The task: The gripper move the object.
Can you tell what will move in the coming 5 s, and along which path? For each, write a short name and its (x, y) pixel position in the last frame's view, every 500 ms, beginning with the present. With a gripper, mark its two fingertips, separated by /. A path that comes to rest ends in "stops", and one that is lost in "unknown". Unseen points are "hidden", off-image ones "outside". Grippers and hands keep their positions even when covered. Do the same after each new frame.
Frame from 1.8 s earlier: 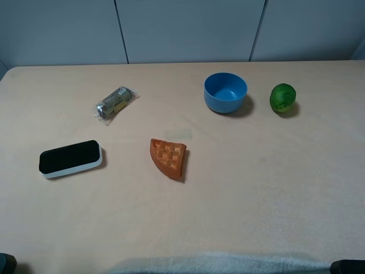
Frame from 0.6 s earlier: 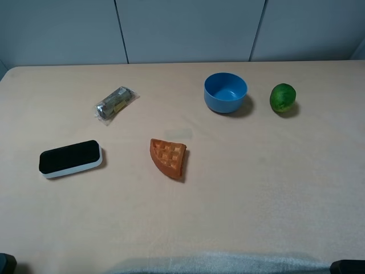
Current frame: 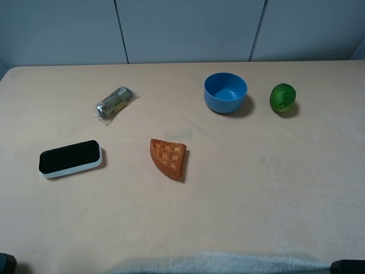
black robot gripper: outside outside outside (246, 15)/(287, 7) (236, 47)/(273, 35) (232, 73)/(264, 61) (230, 84)/(261, 71) (229, 91)/(258, 78) (227, 99)/(256, 85) (226, 100)/(255, 87) (232, 98)/(251, 90)

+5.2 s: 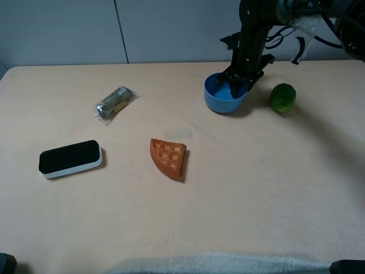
blue bowl: (226, 92) (227, 92) (227, 91) (228, 77) (222, 52) (200, 48) (209, 85) (222, 117) (226, 143) (224, 144) (222, 155)
black robot gripper: (235, 98)/(249, 91) (241, 95)/(244, 93) (242, 92)/(246, 90) (243, 77)/(247, 74) (238, 53)/(243, 50) (219, 49)/(224, 46) (227, 85)/(232, 82) (240, 116)/(244, 112) (244, 143)/(249, 139) (241, 144)/(246, 140) (239, 155)/(243, 151)

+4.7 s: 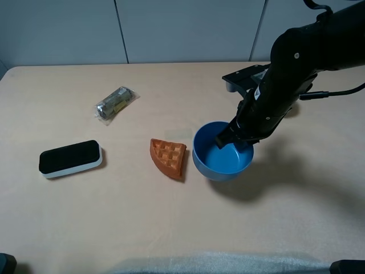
blue bowl: (223, 151) (222, 158) (222, 163) (223, 166) stops
black robot gripper: (240, 151)/(244, 147) (239, 158)/(243, 154) (239, 161)/(243, 157) (237, 164)/(244, 158) (229, 168)/(251, 154) (224, 162)/(260, 141) outside outside outside outside outside

